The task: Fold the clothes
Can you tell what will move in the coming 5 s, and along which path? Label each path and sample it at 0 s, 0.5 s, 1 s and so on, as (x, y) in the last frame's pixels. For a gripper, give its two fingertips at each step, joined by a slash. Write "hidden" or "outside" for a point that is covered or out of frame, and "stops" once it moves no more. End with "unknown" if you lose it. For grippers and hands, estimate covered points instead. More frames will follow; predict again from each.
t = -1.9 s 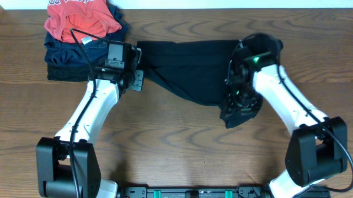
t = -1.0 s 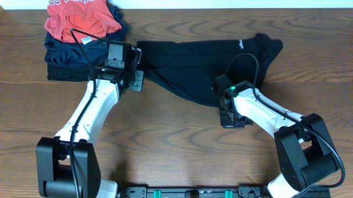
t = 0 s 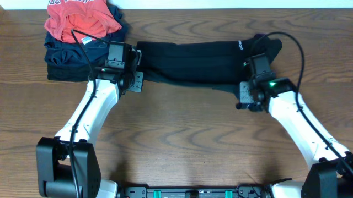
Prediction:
black garment with white logo: (211, 66) (211, 67) (211, 67) (211, 67) (211, 67) (208, 67) (208, 70) (209, 75) (208, 77) stops
robot's left gripper: (132, 79)/(133, 79) (132, 79)/(133, 79) (132, 79)/(133, 79) (132, 79)/(133, 79) (132, 79)/(133, 79) (132, 79)/(133, 79) (127, 84)/(128, 85) (126, 94)/(127, 94) (128, 85)/(129, 85) (126, 89)/(127, 89) (117, 88)/(136, 91)
robot's right gripper: (254, 89)/(254, 89) (251, 77)/(253, 77) (238, 84)/(252, 83) (225, 99)/(237, 97) (232, 105)/(242, 104) (245, 105)/(245, 105) (277, 84)/(277, 84) (274, 77)/(274, 77) (256, 62)/(256, 62) (258, 59)/(258, 59) (243, 61)/(268, 59)

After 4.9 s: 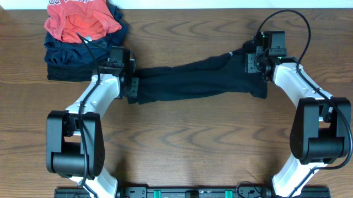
black garment with white logo: (205, 79) (205, 79) (205, 79) (205, 79) (205, 79) (190, 80) (189, 80) (200, 79) stops
robot's left gripper: (120, 87)/(133, 89) (122, 83)/(146, 85) (124, 87)/(146, 87) (124, 92)/(145, 91) (141, 91)/(143, 91) (121, 92)/(122, 92) (129, 87)/(130, 87) (162, 80)/(163, 80) (159, 79)/(181, 85) (160, 85)/(182, 92) (171, 93)/(192, 102)
robot's right gripper: (246, 61)/(264, 59) (249, 39)/(277, 37) (246, 47)/(274, 44) (244, 48)/(272, 45) (244, 48)/(272, 45) (243, 50)/(270, 47) (242, 50)/(269, 48) (242, 51)/(269, 49) (242, 52)/(269, 49) (242, 52)/(269, 49) (234, 61)/(259, 60)

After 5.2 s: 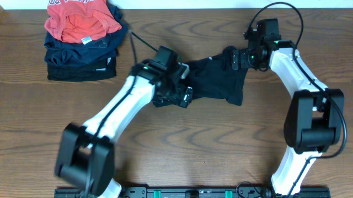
black garment with white logo: (200, 79) (200, 79) (209, 79) (232, 79) (217, 81) (199, 89) (196, 90) stops
robot's left gripper: (168, 92)/(190, 100) (139, 79)/(166, 87) (112, 79)/(141, 82) (104, 82)/(133, 84) (100, 83)/(130, 85) (103, 83)/(132, 85) stops
robot's right gripper: (232, 62)/(255, 61) (231, 68)/(248, 66) (244, 72)/(244, 72) (268, 57)/(269, 57) (222, 61)/(222, 61) (185, 73)/(193, 69) (184, 73)/(195, 68) (201, 76)/(216, 70) (207, 83)/(208, 83) (202, 87)/(216, 79) (203, 82)/(214, 79)

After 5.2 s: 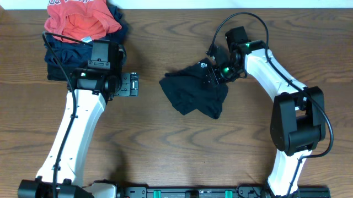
robot's left gripper: (103, 82)/(132, 84) (103, 82)/(132, 84) (103, 82)/(132, 84) (104, 82)/(132, 84) (104, 81)/(133, 82) (100, 81)/(128, 81) (112, 82)/(139, 81) (147, 88)/(169, 85) (161, 91)/(184, 85) (167, 93)/(186, 86) (178, 86)/(179, 85)
robot's right gripper: (204, 84)/(214, 81) (209, 86)/(209, 86) (178, 102)/(179, 101) (174, 103)/(184, 96) (193, 97)/(199, 94) (185, 109)/(190, 105) (186, 83)/(201, 75) (229, 56)/(250, 54) (229, 57)/(251, 55) (229, 59)/(252, 57) (230, 61)/(253, 59)

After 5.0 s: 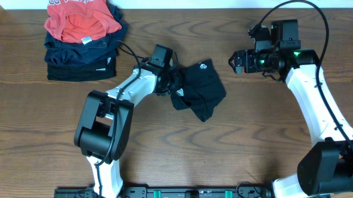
black garment with white logo: (199, 89) (170, 40) (121, 10) (80, 1) (73, 7) (81, 19) stops
robot's left gripper: (178, 86)/(179, 85) (154, 28)/(156, 27) outside outside (68, 9)/(68, 6) (68, 51)/(71, 26) (62, 17)/(84, 1) outside (60, 11)/(84, 5) (38, 6)/outside (57, 37)/(92, 29)
robot's right gripper: (230, 61)/(253, 59) (233, 61)/(256, 59) (233, 63)/(256, 60) (233, 62)/(256, 60) (233, 60)/(256, 58) (233, 60)/(256, 57) (233, 59)/(256, 56) (233, 62)/(256, 60) (232, 63)/(256, 61) (232, 50)/(257, 47) (234, 50)/(259, 46)

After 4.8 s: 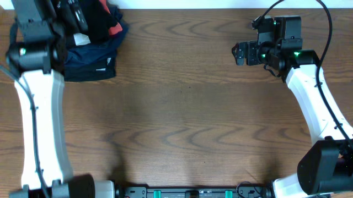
robot's left gripper: (37, 21)/(73, 12) (93, 54)/(127, 51) (96, 64)/(129, 61) (88, 35)/(125, 40) (77, 72)/(114, 76) (93, 99)/(125, 103) (92, 103)/(124, 106) (92, 104)/(123, 107) (95, 107)/(125, 109) (90, 113)/(119, 110) (88, 113)/(118, 110)

